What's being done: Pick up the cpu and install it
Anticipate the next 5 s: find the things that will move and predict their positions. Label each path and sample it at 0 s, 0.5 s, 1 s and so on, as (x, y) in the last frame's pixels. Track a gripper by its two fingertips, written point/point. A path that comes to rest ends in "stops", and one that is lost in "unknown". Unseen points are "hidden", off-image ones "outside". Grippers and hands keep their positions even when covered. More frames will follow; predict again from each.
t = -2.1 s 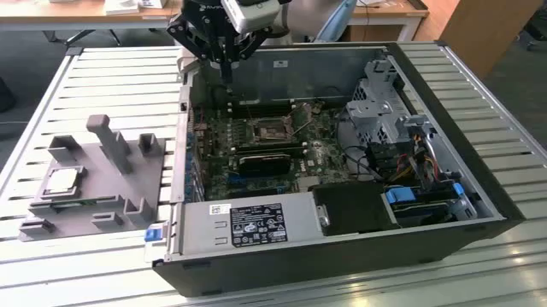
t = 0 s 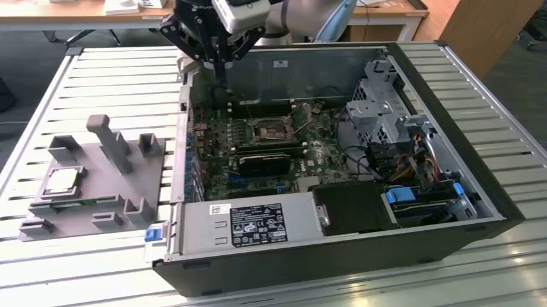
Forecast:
gripper: (224, 95)/(224, 95) (222, 95)/(221, 95) (219, 95)/(218, 95) (216, 95)/(216, 95) (213, 96)/(213, 96) (211, 96)/(211, 96) (208, 96)/(208, 96) (206, 96)/(206, 96) (204, 96)/(204, 97) stops

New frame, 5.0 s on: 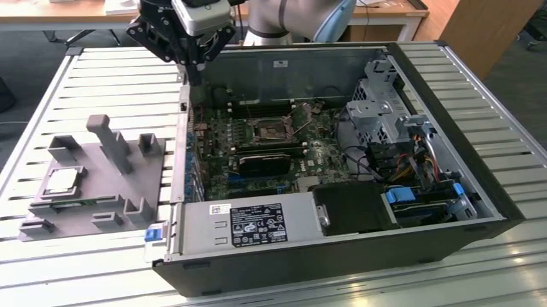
gripper: (200, 97)/(199, 97) (198, 97)/(197, 97) (195, 97)/(195, 97) (193, 98)/(193, 98) (191, 98)/(191, 98) (189, 98)/(188, 98) (186, 98)/(186, 98) (184, 98)/(184, 99) (182, 99)/(181, 99) (179, 99)/(179, 99) (177, 99)/(177, 99)

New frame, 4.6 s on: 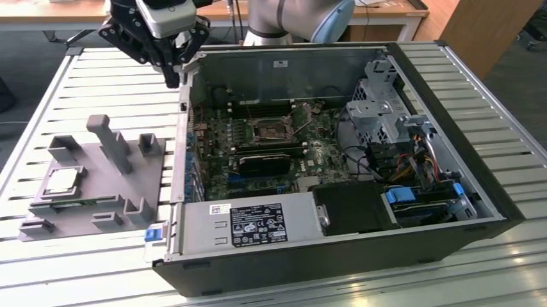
gripper: (179, 99)/(178, 99) (176, 99)/(176, 99) (174, 99)/(174, 100) (172, 100)/(171, 100) (169, 100)/(169, 100) (167, 100)/(167, 100) (165, 100)/(164, 100) (162, 101)/(162, 101) (160, 101)/(160, 101) (158, 101)/(157, 101) (155, 101)/(154, 101)

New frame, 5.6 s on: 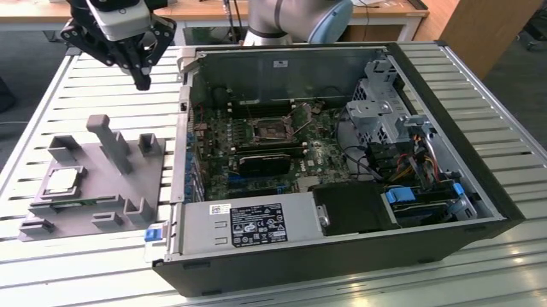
gripper: (151, 102)/(150, 102) (147, 102)/(147, 102) (144, 102)/(144, 102) (141, 103)/(141, 103) (139, 103)/(138, 103) (134, 103)/(134, 103) (131, 104)/(130, 104) (128, 104)/(127, 104) (125, 104)/(124, 104) (122, 105)/(122, 105) (119, 105)/(119, 105)

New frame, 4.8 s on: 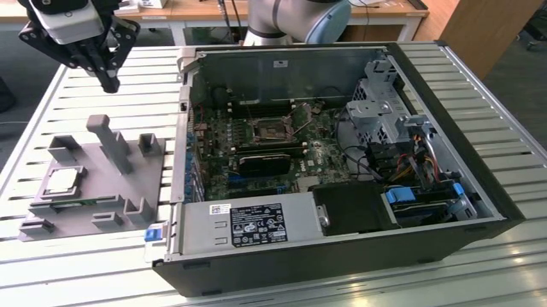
gripper: (120, 105)/(120, 105) (117, 105)/(117, 105) (114, 105)/(113, 106) (108, 106)/(108, 106) (102, 107)/(102, 107) (97, 107)/(96, 107) (91, 108)/(90, 108) (85, 108)/(85, 108) (79, 109)/(79, 109) (73, 109)/(73, 109) (67, 110)/(67, 110)

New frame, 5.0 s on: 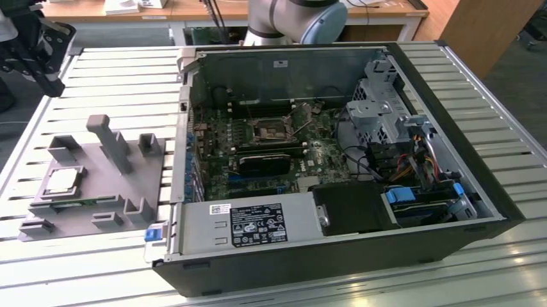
gripper: (67, 110)/(67, 110) (61, 111)/(60, 111) (53, 112)/(52, 112) (46, 113)/(45, 113) (38, 115)/(38, 115) (30, 117)/(30, 117) (21, 118)/(20, 118) (12, 119)/(11, 119) (5, 120)/(5, 120) (1, 120)/(0, 120) (0, 121)/outside

